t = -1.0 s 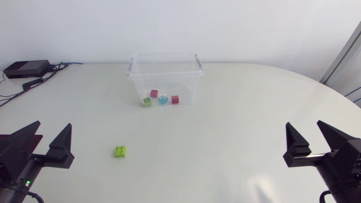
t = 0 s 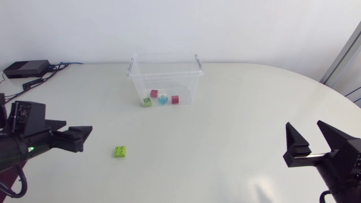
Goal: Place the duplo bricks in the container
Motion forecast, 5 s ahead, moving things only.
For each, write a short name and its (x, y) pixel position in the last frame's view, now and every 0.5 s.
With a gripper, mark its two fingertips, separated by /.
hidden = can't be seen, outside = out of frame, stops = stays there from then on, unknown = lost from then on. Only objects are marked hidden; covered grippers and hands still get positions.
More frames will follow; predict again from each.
lime green duplo brick: (120, 152) (120, 152) (120, 152) (120, 152) (120, 152) (118, 151) (123, 123) (128, 94) (133, 66) (149, 51) (162, 77)
left gripper: (66, 121)/(92, 126) (82, 131)/(106, 135) (99, 142)/(121, 143) (108, 151)/(129, 152) (109, 153)/(128, 153) (113, 151)/(123, 152) (120, 122)/(127, 124) (127, 92)/(131, 96) (133, 63)/(135, 68) (149, 50)/(151, 54) (164, 52)/(165, 59)

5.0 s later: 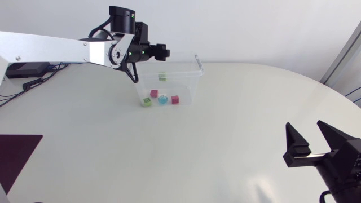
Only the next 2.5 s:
lime green duplo brick: (162, 77) (178, 85) stops
left gripper: (164, 52)/(165, 59) (127, 33)/(130, 41) (92, 48)/(104, 53) (56, 64)/(79, 66) (20, 80)/(53, 78) (27, 102)/(60, 101)

